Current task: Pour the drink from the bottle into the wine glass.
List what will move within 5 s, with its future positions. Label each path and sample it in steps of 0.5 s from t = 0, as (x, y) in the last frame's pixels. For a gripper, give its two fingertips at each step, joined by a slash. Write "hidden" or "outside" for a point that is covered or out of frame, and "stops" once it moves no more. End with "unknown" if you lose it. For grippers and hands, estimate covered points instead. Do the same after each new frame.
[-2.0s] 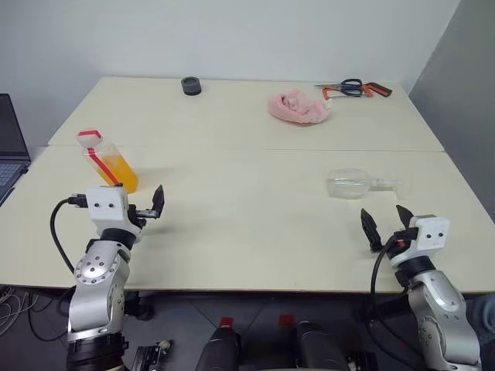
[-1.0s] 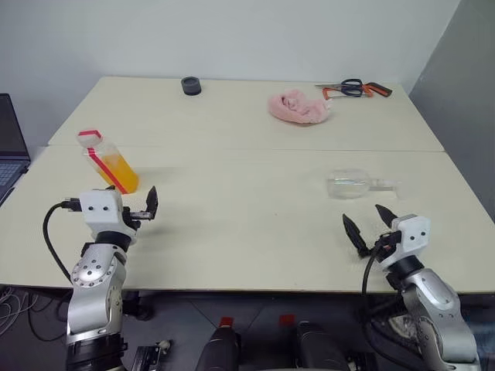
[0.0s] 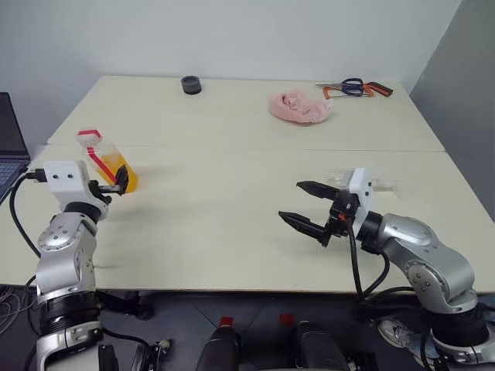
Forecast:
clear bottle of orange drink: (111, 164) (111, 164) (111, 164) (111, 164) (111, 164) (113, 165) (144, 163) (251, 176) (288, 199) (289, 204) (291, 203)
white bottle cap with red stripe: (90, 138) (90, 138) (90, 138) (90, 138) (90, 138) (93, 138) (127, 138) (248, 148) (289, 170) (293, 179) (295, 179)
left gripper: (80, 165)/(125, 165) (71, 145)/(117, 145) (76, 139)/(121, 138) (78, 143)/(122, 142) (84, 145)/(118, 145) (89, 147)/(118, 147) (123, 145)/(150, 147) (247, 154)/(265, 166) (291, 177)/(299, 197) (295, 182)/(302, 203) (297, 182)/(304, 202)
right gripper: (278, 213)/(296, 184) (272, 206)/(291, 177) (271, 202)/(290, 174) (271, 201)/(290, 173) (271, 200)/(290, 173) (269, 199)/(288, 172) (276, 199)/(297, 169) (292, 207)/(314, 178) (295, 196)/(319, 169) (273, 187)/(299, 159) (276, 181)/(299, 159)

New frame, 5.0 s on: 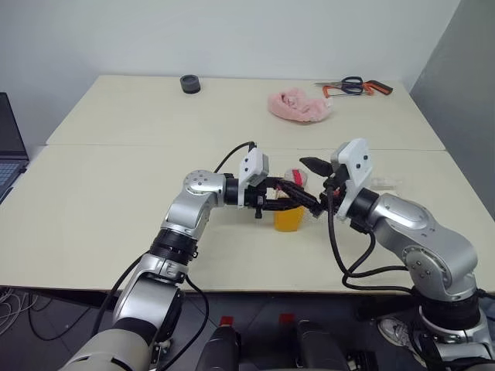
clear bottle of orange drink: (291, 203) (289, 201) (287, 200) (292, 197) (290, 195) (288, 192) (285, 189) (293, 185) stops
white bottle cap with red stripe: (295, 179) (293, 176) (292, 176) (296, 172) (295, 170) (295, 169) (289, 164) (299, 161) stops
left gripper: (297, 182)/(304, 202) (295, 181)/(303, 201) (294, 180)/(301, 200) (297, 176)/(304, 197) (296, 174)/(303, 195) (295, 172)/(302, 193) (289, 169)/(297, 189) (299, 165)/(306, 184) stops
right gripper: (276, 181)/(299, 159) (279, 180)/(291, 161) (279, 182)/(286, 160) (278, 172)/(307, 148) (274, 170)/(305, 152) (279, 164)/(298, 154) (276, 170)/(282, 151) (282, 165)/(310, 144) (279, 162)/(312, 147) (279, 161)/(310, 149) (280, 166)/(306, 150)

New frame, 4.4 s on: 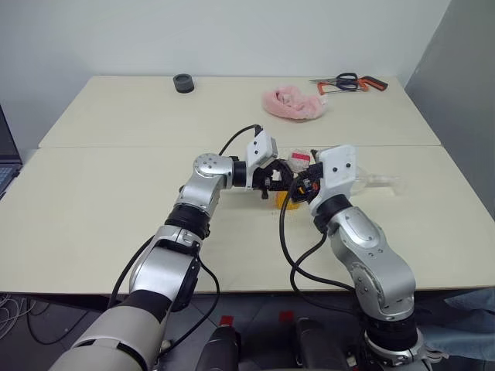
clear bottle of orange drink: (292, 183) (291, 184) (290, 184) (290, 185) (292, 184) (295, 185) (291, 184) (289, 183) (287, 182) (282, 179) (292, 184)
white bottle cap with red stripe: (299, 160) (297, 160) (295, 160) (294, 160) (297, 159) (301, 160) (298, 159) (296, 158) (293, 157) (286, 153) (296, 159)
left gripper: (298, 163)/(305, 183) (297, 164)/(304, 184) (295, 165)/(302, 184) (295, 165)/(302, 185) (297, 164)/(304, 183) (301, 165)/(308, 184) (298, 164)/(304, 183) (295, 163)/(302, 183) (293, 162)/(300, 182) (287, 160)/(296, 178) (297, 165)/(304, 184)
right gripper: (278, 160)/(311, 149) (279, 165)/(307, 150) (280, 170)/(303, 150) (278, 164)/(303, 143) (283, 158)/(312, 139) (289, 161)/(318, 143) (294, 163)/(323, 145) (288, 165)/(315, 148) (281, 163)/(302, 149) (277, 161)/(292, 145) (273, 170)/(295, 143)

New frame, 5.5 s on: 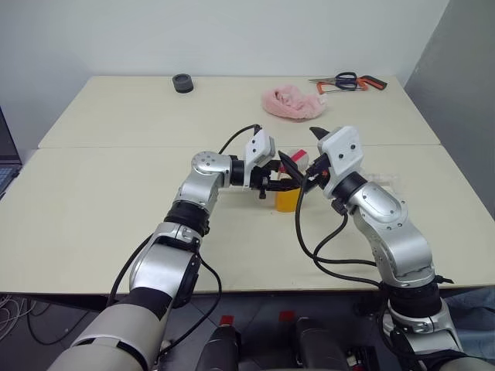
right gripper: (278, 151)/(309, 128) (284, 158)/(316, 134) (288, 160)/(321, 137) (292, 168)/(323, 144) (285, 162)/(310, 146) (279, 160)/(294, 144) (278, 160)/(294, 135) (281, 155)/(307, 131) (286, 161)/(315, 137) (301, 165)/(331, 142) (300, 166)/(330, 143)

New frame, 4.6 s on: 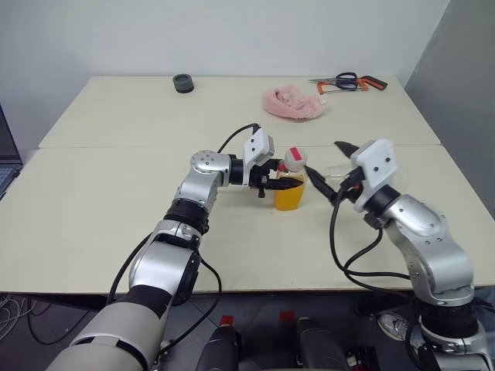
clear bottle of orange drink: (291, 182) (291, 182) (291, 182) (291, 182) (291, 182) (289, 182) (289, 181) (289, 180) (289, 180) (285, 174) (244, 141)
white bottle cap with red stripe: (295, 158) (295, 157) (295, 157) (286, 164) (256, 191) (252, 190) stops
left gripper: (296, 163)/(304, 182) (296, 163)/(304, 182) (296, 163)/(304, 182) (296, 163)/(303, 182) (296, 163)/(303, 182) (295, 163)/(302, 182) (295, 163)/(302, 181) (295, 162)/(302, 180) (294, 162)/(302, 180) (288, 155)/(297, 172) (240, 125)/(256, 136)
right gripper: (304, 165)/(334, 142) (299, 166)/(329, 143) (294, 167)/(323, 144) (293, 167)/(322, 144) (287, 169)/(315, 146) (290, 183)/(316, 159) (286, 197)/(309, 171) (283, 198)/(306, 173) (280, 196)/(303, 171) (285, 196)/(309, 171) (263, 196)/(285, 168)

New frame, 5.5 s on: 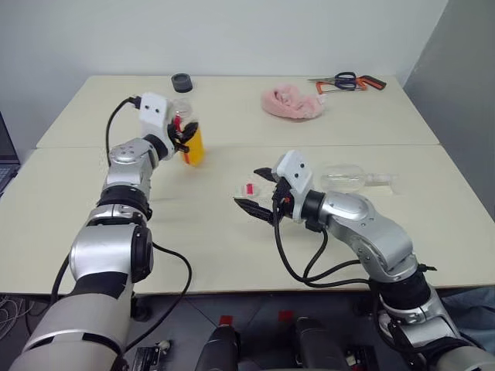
clear bottle of orange drink: (188, 134) (166, 139) (162, 142) (162, 141) (163, 141) (166, 141) (169, 140) (168, 141) (166, 141) (160, 143) (157, 144)
clear wine glass: (360, 180) (360, 180) (360, 180) (360, 180) (360, 180) (360, 180) (360, 180) (360, 180) (360, 180) (357, 179) (331, 163)
left gripper: (175, 119)/(198, 122) (148, 125)/(172, 125) (139, 133)/(175, 134) (139, 141)/(177, 142) (138, 153)/(176, 154) (155, 160)/(189, 169) (186, 170)/(212, 185) (247, 185)/(256, 217) (270, 191)/(272, 226) (269, 192)/(270, 225) (237, 192)/(245, 221)
right gripper: (234, 199)/(254, 171) (225, 200)/(244, 171) (224, 199)/(244, 170) (225, 200)/(245, 172) (237, 206)/(257, 181) (271, 209)/(293, 187) (309, 209)/(336, 190) (356, 213)/(379, 187) (371, 195)/(393, 164) (367, 186)/(378, 165) (335, 177)/(346, 164)

